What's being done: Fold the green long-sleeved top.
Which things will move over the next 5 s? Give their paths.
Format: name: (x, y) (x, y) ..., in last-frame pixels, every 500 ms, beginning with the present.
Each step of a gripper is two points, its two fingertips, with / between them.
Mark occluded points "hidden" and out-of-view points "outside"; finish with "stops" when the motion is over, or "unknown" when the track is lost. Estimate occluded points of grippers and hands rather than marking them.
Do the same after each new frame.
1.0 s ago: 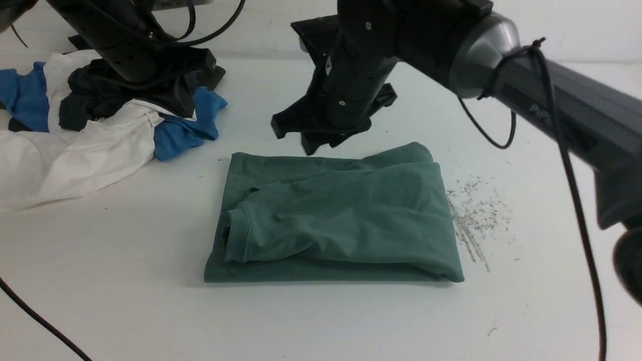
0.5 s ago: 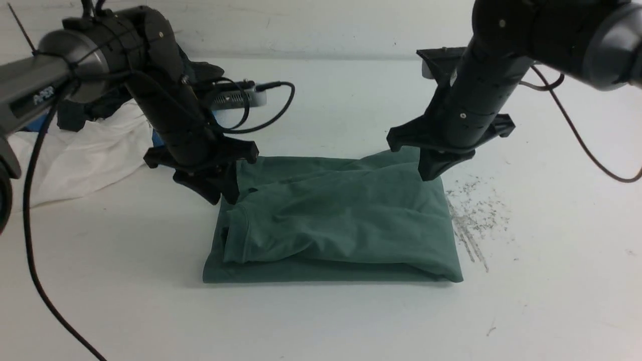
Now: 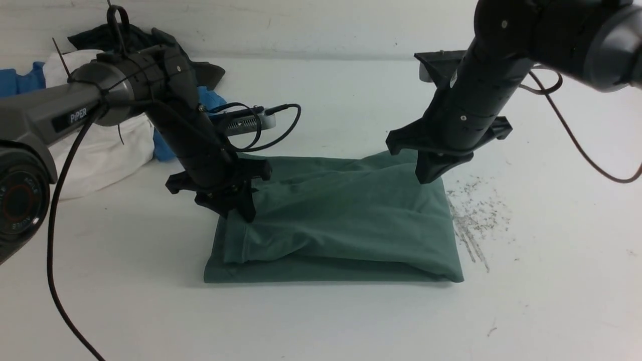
green long-sleeved top: (337, 217) (320, 215) (303, 213) (303, 213) (305, 213) (308, 212) (308, 212) (309, 211) (328, 207) (379, 197) (379, 197)
robot's left gripper: (240, 220)/(252, 219) (243, 163)/(244, 163) (205, 156)/(215, 157) (212, 155)/(220, 156) (212, 235)/(212, 235) (194, 186)/(194, 186) (165, 185)/(165, 185) (109, 285)/(109, 285) (97, 277)/(97, 277) (69, 279)/(69, 279) (50, 278)/(50, 278)
robot's right gripper: (422, 175)/(422, 175) (408, 192)/(408, 192) (402, 258)/(402, 258) (398, 258)/(398, 258) (399, 274)/(399, 274) (459, 204)/(459, 204) (435, 153)/(436, 153) (344, 188)/(361, 186) (366, 211)/(367, 211) (413, 189)/(413, 189) (492, 81)/(492, 81)

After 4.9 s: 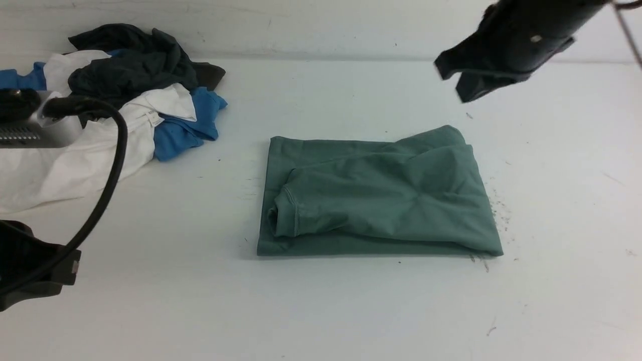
robot's left gripper: (51, 278)/(51, 278) (51, 275)/(51, 275) (64, 236)/(64, 236) (8, 316)/(8, 316) (1, 344)/(1, 344) outside (17, 360)/(17, 360) stops
robot's right gripper: (467, 93)/(467, 93) outside outside outside outside outside outside outside outside outside outside

